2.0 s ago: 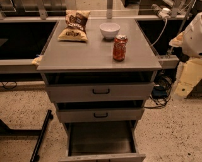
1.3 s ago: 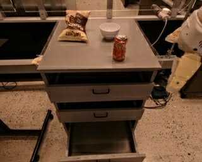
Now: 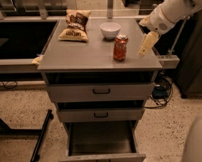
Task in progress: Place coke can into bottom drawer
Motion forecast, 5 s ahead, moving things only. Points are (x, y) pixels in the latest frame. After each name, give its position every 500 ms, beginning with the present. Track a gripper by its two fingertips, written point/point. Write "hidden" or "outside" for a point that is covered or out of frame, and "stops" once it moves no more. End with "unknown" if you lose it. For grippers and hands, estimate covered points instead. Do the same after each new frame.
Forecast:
red coke can: (120, 48) (120, 48) (120, 48) (119, 47) (116, 45) (115, 46) (115, 47) (119, 45) (125, 46) (131, 47) (132, 47)
robot gripper with yellow fingers: (139, 56)/(140, 23) (133, 52)/(135, 21) (125, 50)/(129, 22) (117, 51)/(122, 26) (111, 54)/(114, 32) (109, 55)/(111, 33) (108, 56)/(109, 36) (113, 52)/(114, 37) (120, 52)/(120, 38) (125, 53)/(125, 39) (126, 53)/(126, 38)

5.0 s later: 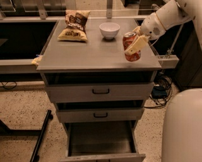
red coke can: (132, 47) (141, 51) (145, 58) (144, 63) (145, 79) (143, 87) (140, 95) (140, 106) (142, 113) (144, 120) (140, 124)
robot gripper with yellow fingers: (126, 53)/(126, 38) (135, 59)/(134, 41) (139, 65)/(136, 47) (138, 71)/(135, 53) (140, 89)/(135, 70) (138, 97)/(133, 78) (136, 105)/(131, 86) (138, 116)/(132, 99) (140, 122)/(134, 106) (141, 129)/(137, 114) (139, 131)/(134, 117)

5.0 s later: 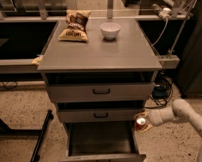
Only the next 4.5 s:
red coke can: (140, 124) (140, 125) (138, 126) (133, 130) (129, 132) (126, 134) (122, 136) (119, 138) stops
robot gripper with yellow fingers: (139, 131)/(134, 117) (138, 133)/(134, 119) (135, 134)/(132, 121) (130, 137)/(127, 124) (126, 139)/(124, 127) (122, 141)/(121, 129) (119, 143)/(118, 131) (116, 145)/(115, 133) stops

